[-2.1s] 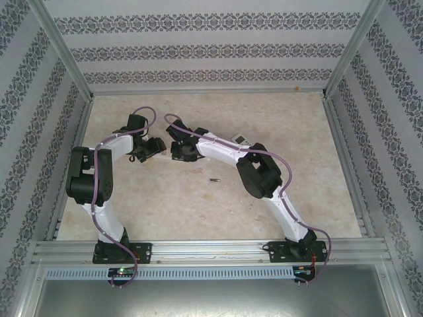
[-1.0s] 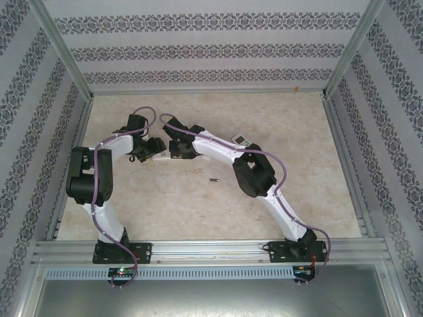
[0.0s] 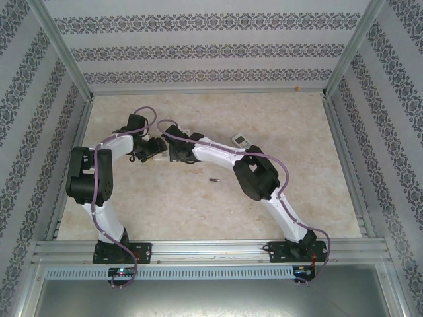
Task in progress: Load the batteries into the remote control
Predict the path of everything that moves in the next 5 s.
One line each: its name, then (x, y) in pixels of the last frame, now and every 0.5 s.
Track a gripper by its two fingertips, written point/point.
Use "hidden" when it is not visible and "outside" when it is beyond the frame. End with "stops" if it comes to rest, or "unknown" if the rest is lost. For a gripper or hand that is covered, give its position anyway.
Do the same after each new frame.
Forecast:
robot's right gripper: (181, 155)/(182, 155) (180, 156)/(182, 156) (178, 155)/(183, 156) (181, 156)/(187, 157) (181, 153)/(184, 153) (181, 153)/(182, 153) (180, 152)/(182, 153) (184, 145)/(190, 145) (185, 151)/(186, 151) (184, 152)/(186, 152) (183, 155)/(185, 155)

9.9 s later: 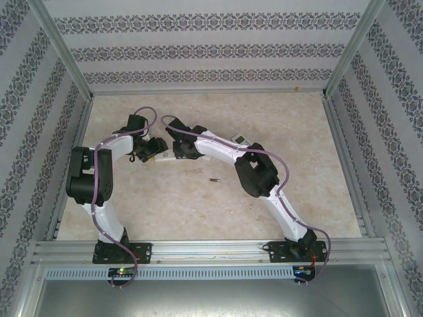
robot's left gripper: (154, 156)/(165, 150) (154, 157)/(165, 151) (154, 157)/(165, 152) (154, 157)/(165, 152) (154, 157)/(165, 151) (154, 157)/(165, 151) (154, 157)/(165, 151) (154, 157)/(165, 151) (151, 154)/(165, 146) (144, 142)/(162, 134) (138, 146)/(158, 139)
robot's right gripper: (182, 154)/(186, 154) (183, 145)/(188, 145) (182, 142)/(185, 142) (182, 146)/(186, 146) (181, 147)/(184, 147) (181, 149)/(184, 148) (182, 150)/(185, 150) (182, 153)/(184, 153) (183, 145)/(188, 145) (203, 154)/(216, 139) (208, 159)/(214, 149)

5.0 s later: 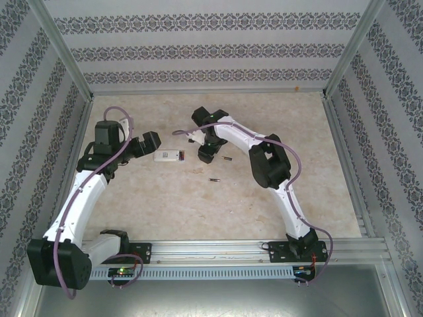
robot's left gripper: (138, 146)/(158, 139) (135, 152)/(156, 145) (126, 151)/(149, 148) (126, 153)/(149, 149) (127, 153)/(150, 150) (128, 154)/(150, 150) (139, 162)/(156, 152) (147, 159)/(161, 152) (150, 161)/(163, 155) stops
robot's right gripper: (208, 159)/(214, 149) (207, 159)/(211, 151) (188, 159)/(191, 149) (184, 157)/(186, 147) (183, 159)/(185, 149) (183, 163)/(186, 149) (189, 143)/(201, 136) (182, 154)/(191, 155) (181, 152)/(190, 153) (182, 149)/(188, 150) (181, 147)/(190, 148)

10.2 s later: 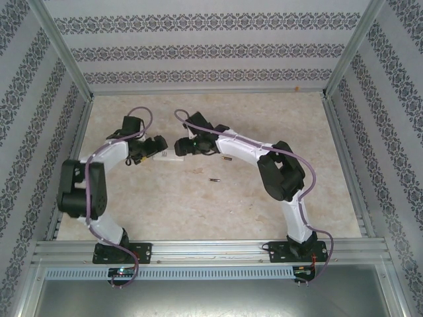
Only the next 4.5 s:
white remote control: (169, 155) (169, 155) (169, 155) (169, 156) (168, 156) (168, 155) (167, 156) (159, 150) (153, 153) (149, 154)
white battery cover: (180, 155) (180, 155) (180, 155) (180, 156) (180, 157) (178, 158) (176, 160) (168, 157) (161, 161) (153, 163)
robot's left gripper: (147, 156)/(164, 147) (121, 153)/(135, 137) (123, 163)/(137, 147) (124, 159)/(137, 143) (127, 161)/(140, 145) (127, 161)/(140, 145) (128, 163)/(140, 146) (140, 160)/(147, 147) (146, 152)/(148, 149) (146, 152)/(150, 151)
robot's right gripper: (179, 150)/(194, 148) (166, 153)/(177, 136) (171, 160)/(175, 150) (165, 158)/(172, 146) (163, 156)/(174, 141) (168, 162)/(178, 149) (168, 161)/(174, 153) (159, 153)/(166, 148) (150, 159)/(157, 155) (162, 150)/(176, 145)

